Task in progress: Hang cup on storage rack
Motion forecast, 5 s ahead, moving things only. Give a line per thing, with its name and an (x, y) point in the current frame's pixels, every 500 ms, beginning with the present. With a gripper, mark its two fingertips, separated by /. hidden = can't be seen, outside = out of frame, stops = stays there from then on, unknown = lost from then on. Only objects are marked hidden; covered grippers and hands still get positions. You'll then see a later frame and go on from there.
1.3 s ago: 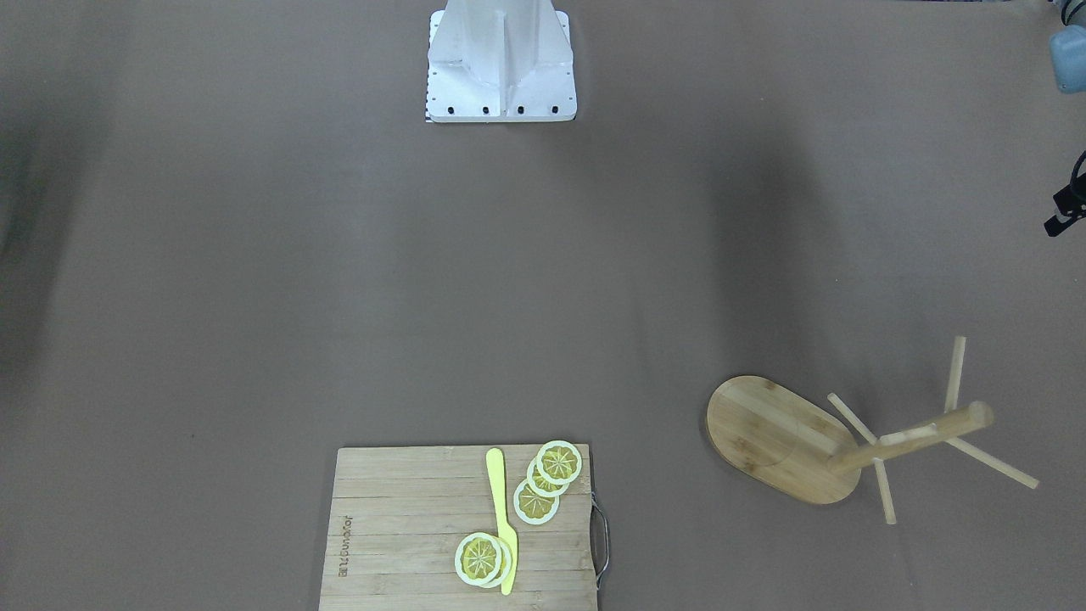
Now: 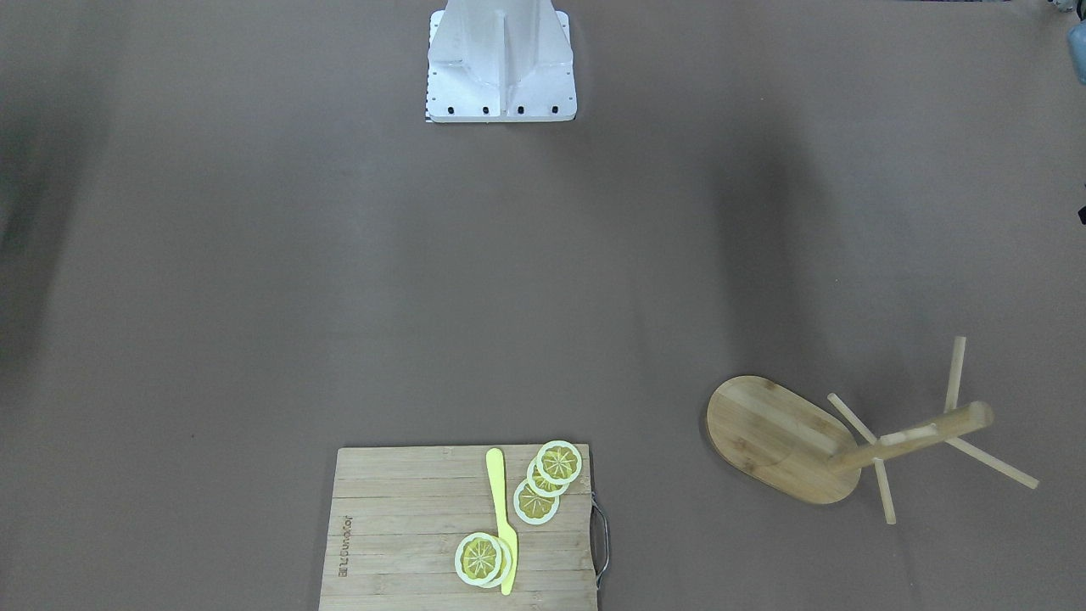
blue mug: hidden hidden hidden hidden hidden hidden hidden (0, 368) (172, 322) (372, 268) (490, 246)
robot's right gripper: outside outside outside outside outside outside outside outside (222, 296)/(219, 295) (399, 246)/(396, 246) (468, 240)/(465, 240)

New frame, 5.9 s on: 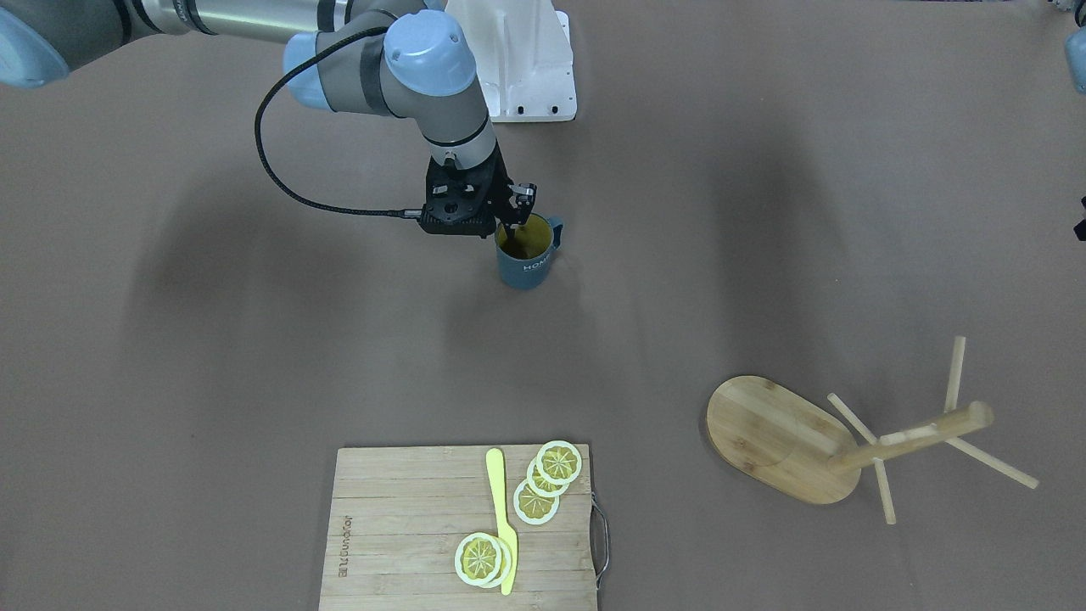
robot's left gripper: outside/(1078, 240) (1014, 262)/(956, 256) (868, 247)/(812, 233) (780, 234)/(725, 208) (699, 256)/(649, 223) (647, 285)/(609, 244) (607, 264)/(575, 220) (595, 253)/(568, 210) (582, 251)/(555, 209) (567, 253)/(541, 214) (556, 246)/(542, 225)
robot's right gripper: (510, 237)/(481, 236) (440, 246)/(379, 242) (322, 277)/(257, 273) (222, 315)/(154, 313) (145, 351)/(73, 351) (135, 352)/(63, 352) stops

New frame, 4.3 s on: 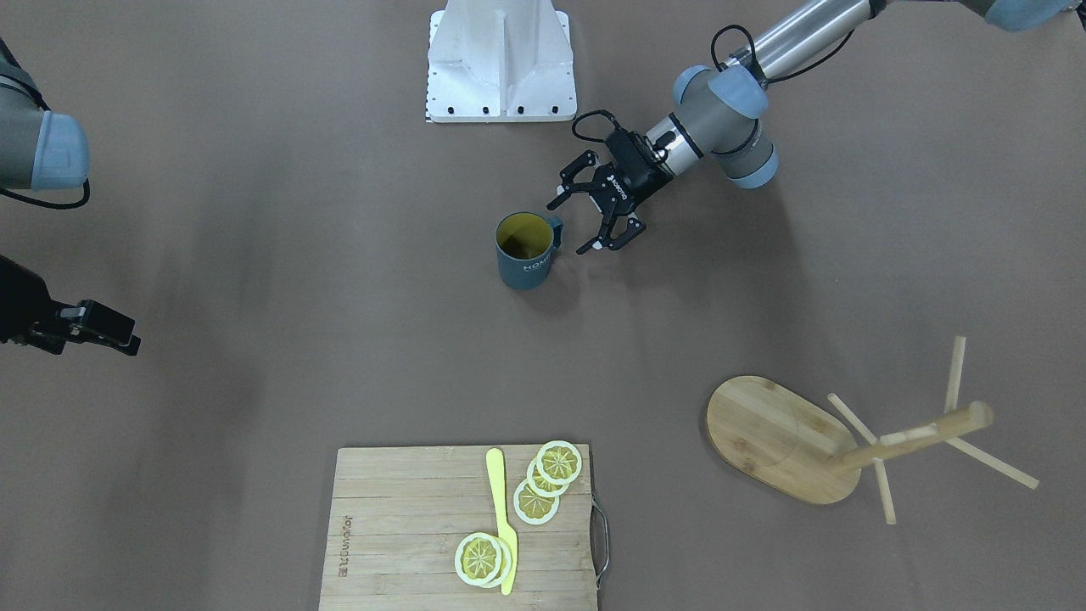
blue mug: (528, 249) (532, 247) (537, 245) (583, 283) (644, 329) (702, 356) (760, 384) (796, 399) (828, 411) (858, 421) (871, 421)
robot's left gripper: (574, 251)/(547, 210) (563, 253)/(539, 218) (551, 235)/(545, 225) (567, 254)/(560, 244) (634, 304)/(625, 294) (685, 319)/(681, 311) (719, 335)/(724, 330) (754, 348)/(765, 344) (791, 365)/(805, 362) (821, 374)/(836, 371) (842, 373)/(858, 371)

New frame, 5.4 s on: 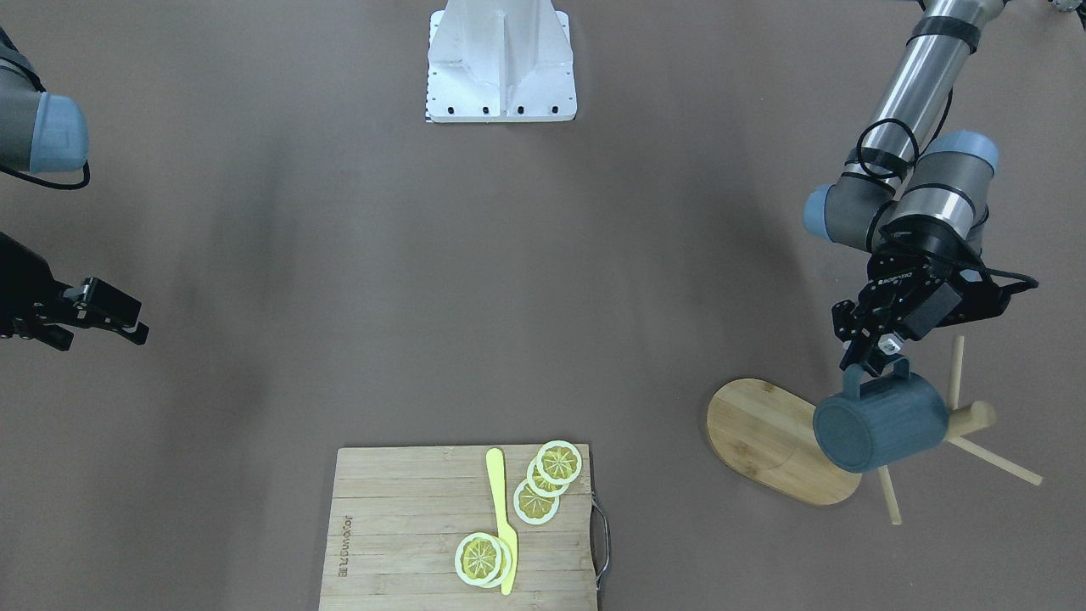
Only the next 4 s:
blue mug: (881, 419) (883, 436) (886, 453) stops
robot's left gripper: (847, 375)/(863, 373) (830, 367)/(896, 356) (859, 328)/(922, 308) (909, 326)/(933, 291) (1050, 350)/(1014, 322) outside outside outside outside
robot's right gripper: (143, 338)/(71, 343) (144, 337)/(73, 343) (144, 338)/(73, 343) (125, 343)/(52, 349) (74, 362)/outside outside outside outside outside

